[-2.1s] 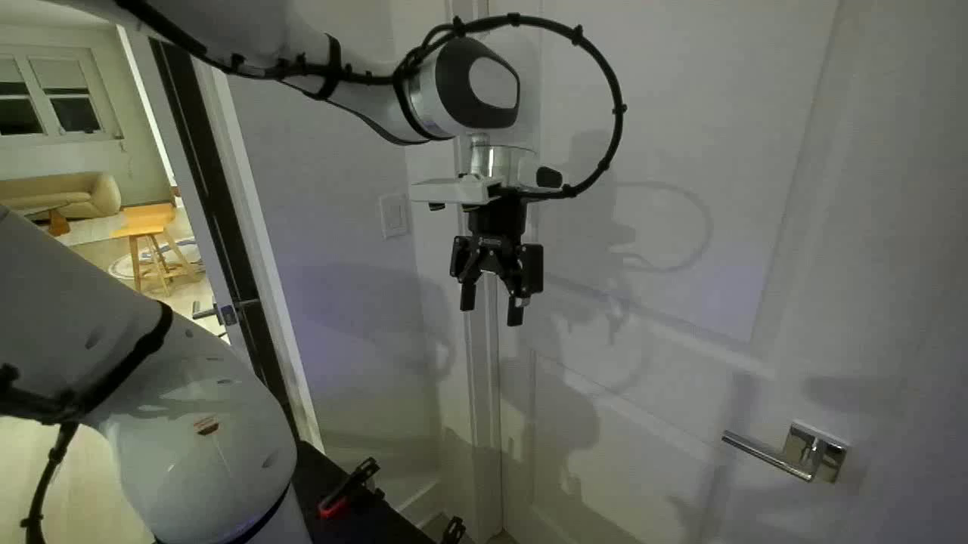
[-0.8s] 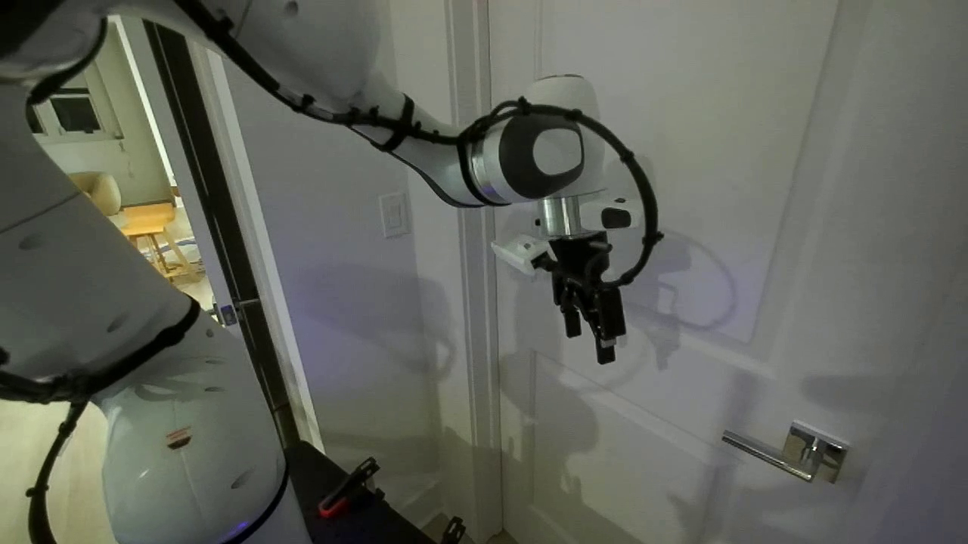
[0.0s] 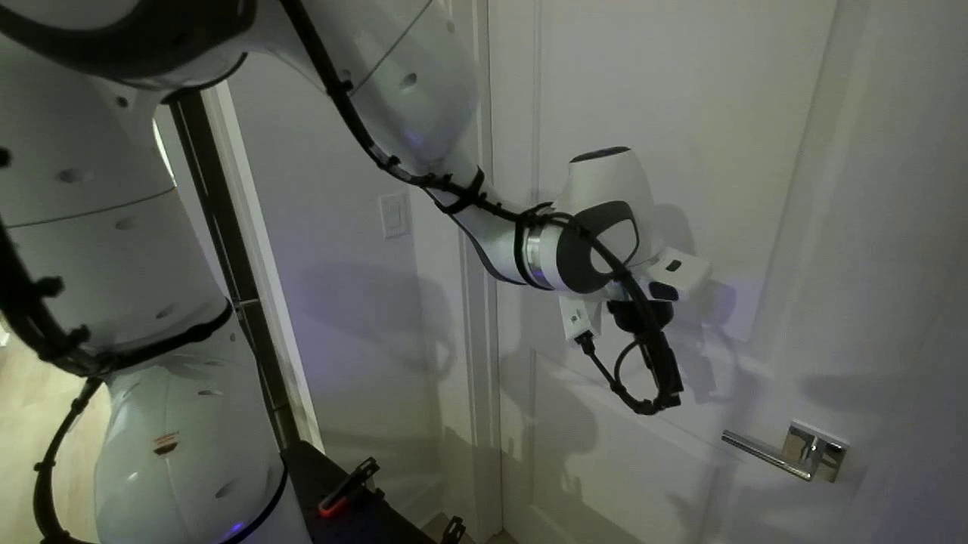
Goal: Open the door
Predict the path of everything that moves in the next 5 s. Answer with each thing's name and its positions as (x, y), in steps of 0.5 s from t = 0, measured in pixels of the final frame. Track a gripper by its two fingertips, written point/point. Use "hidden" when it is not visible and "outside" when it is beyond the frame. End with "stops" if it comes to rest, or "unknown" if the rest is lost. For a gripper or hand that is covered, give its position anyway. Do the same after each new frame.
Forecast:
gripper: (671, 402)/(651, 362) (720, 427)/(699, 381) (748, 449)/(728, 400) (754, 470)/(735, 420) (760, 491)/(745, 439) (760, 479)/(751, 449) (760, 470)/(759, 467) (769, 479)/(769, 479) (781, 488)/(781, 488) (792, 495)/(792, 495) (800, 497)/(800, 497)

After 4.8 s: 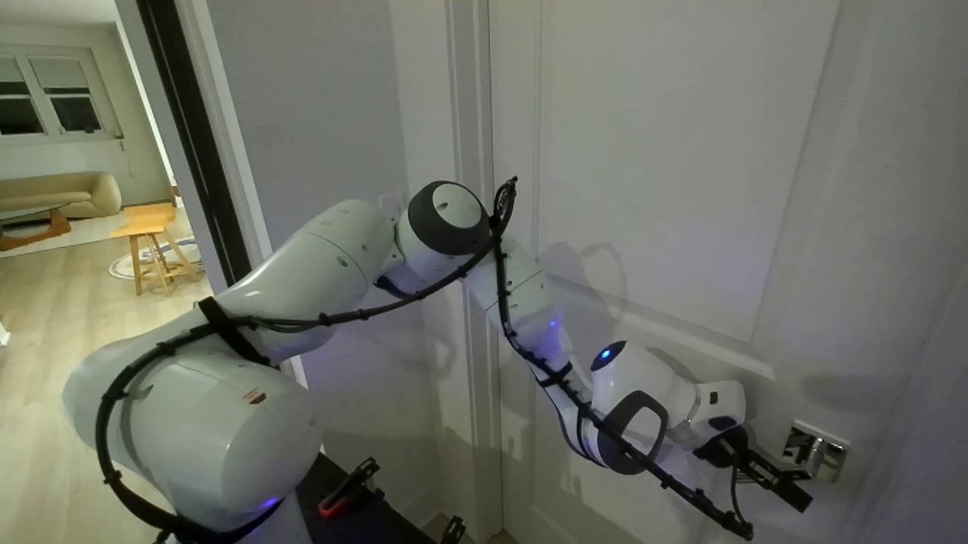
white panel door with silver lever handle: (696, 278) (698, 277) (700, 274) (702, 272) (703, 271) (705, 268) (705, 261) stops
gripper: (796, 497)/(796, 497) (805, 493)/(805, 493) (812, 482)/(812, 482) (814, 477)/(814, 477) (816, 473)/(816, 473) (801, 463)/(801, 463) (776, 444)/(776, 444) (787, 449)/(787, 449) (795, 428)/(778, 419) (752, 380)/(706, 359) (691, 316)/(640, 300)

